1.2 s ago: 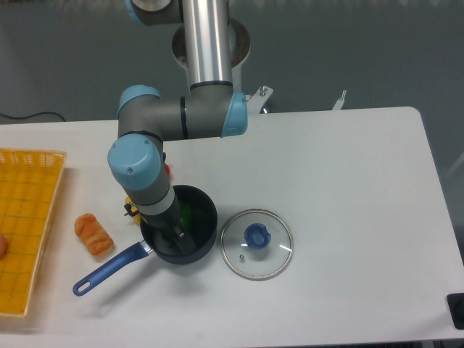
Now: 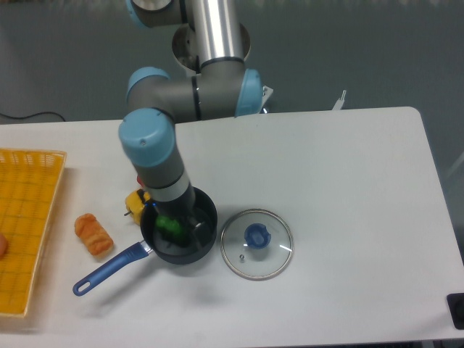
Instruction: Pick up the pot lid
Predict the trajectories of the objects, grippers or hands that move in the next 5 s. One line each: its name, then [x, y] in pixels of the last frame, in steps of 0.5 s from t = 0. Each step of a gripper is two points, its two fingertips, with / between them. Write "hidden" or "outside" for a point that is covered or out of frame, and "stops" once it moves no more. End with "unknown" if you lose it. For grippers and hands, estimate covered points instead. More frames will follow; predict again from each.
gripper: [201, 245]/[175, 218] [228, 242]/[206, 211] [248, 242]/[231, 209] [268, 247]/[249, 215] [271, 257]/[253, 225] [270, 256]/[251, 225] [266, 256]/[248, 225] [265, 256]/[246, 224] [265, 255]/[246, 224] [261, 251]/[247, 227] [259, 247]/[247, 226]

